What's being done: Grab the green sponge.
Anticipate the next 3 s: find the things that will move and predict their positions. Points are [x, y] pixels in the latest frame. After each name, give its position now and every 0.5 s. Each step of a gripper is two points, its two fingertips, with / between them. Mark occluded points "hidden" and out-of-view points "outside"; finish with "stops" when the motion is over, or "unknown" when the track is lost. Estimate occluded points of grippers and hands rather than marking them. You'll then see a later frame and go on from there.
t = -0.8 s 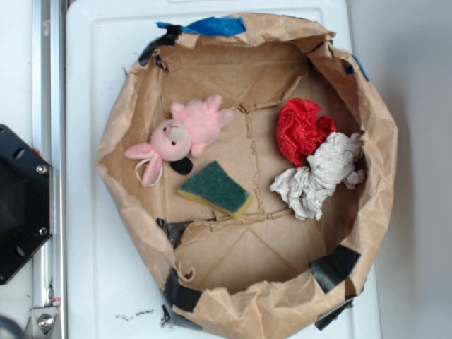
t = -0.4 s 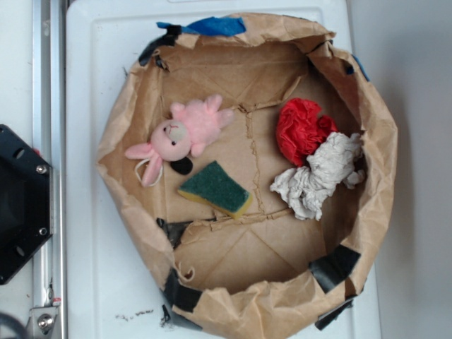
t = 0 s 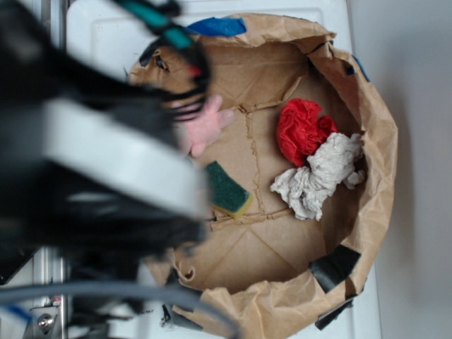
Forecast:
green and yellow sponge: [215, 189] [215, 189] [215, 189] [215, 189] [215, 189] [214, 187] [205, 174]
robot's right gripper: [143, 160]/[125, 262] [315, 154]/[283, 227] [244, 146]/[201, 196] [225, 148]/[181, 194] [241, 171]/[200, 215] [241, 177]/[211, 212] [206, 172]/[180, 210]

